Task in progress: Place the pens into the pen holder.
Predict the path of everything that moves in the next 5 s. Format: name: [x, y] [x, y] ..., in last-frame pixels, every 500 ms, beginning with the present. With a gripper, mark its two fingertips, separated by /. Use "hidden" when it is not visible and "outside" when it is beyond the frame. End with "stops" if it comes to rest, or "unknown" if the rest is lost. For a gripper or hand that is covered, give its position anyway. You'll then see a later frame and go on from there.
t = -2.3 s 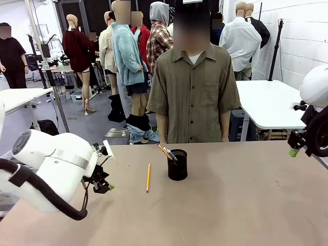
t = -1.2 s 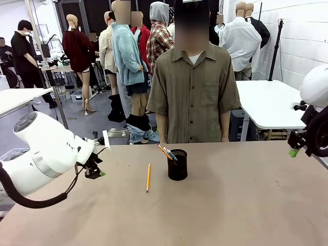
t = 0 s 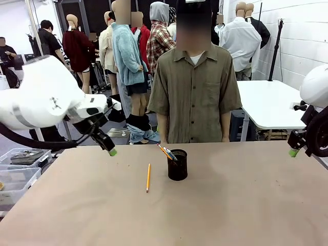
yellow pencil: [148, 178] [148, 178] [148, 178] [148, 178] [148, 178] [148, 178] [148, 178] [148, 178] [148, 178] [144, 175] [138, 169]
robot's left gripper: [115, 154]/[107, 148] [116, 155]/[107, 149] [129, 159]/[116, 156] [148, 163]/[134, 163] [148, 159]/[134, 161] [150, 169]/[136, 171] [153, 175]/[140, 177] [154, 179]/[140, 180] [152, 180]/[139, 181] [147, 180]/[144, 180] [146, 179]/[144, 179]

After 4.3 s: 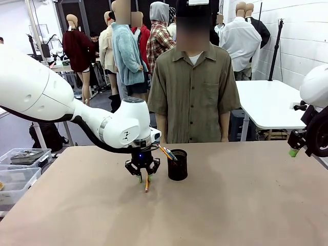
yellow pencil: [147, 178] [141, 172] [134, 166] [139, 156] [147, 145] [155, 133] [162, 128] [173, 131] [183, 125] [192, 131] [192, 139]
robot's left gripper: [149, 180]/[142, 181] [147, 180]/[145, 180] [138, 170]/[136, 170] [136, 150]/[135, 150] [150, 147]/[149, 147] [152, 137]/[151, 136] [161, 132]/[161, 131] [171, 135]/[171, 135] [181, 130]/[181, 129] [189, 136]/[188, 135] [189, 146]/[189, 145]

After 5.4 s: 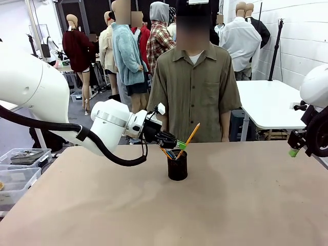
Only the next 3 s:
yellow pencil: [188, 142] [187, 146] [183, 157] stops
robot's left gripper: [185, 148]/[185, 147] [184, 151]/[184, 149] [182, 155]/[182, 150] [176, 144]/[175, 138] [146, 131]/[145, 125] [108, 138]/[107, 134] [103, 139]/[103, 135]

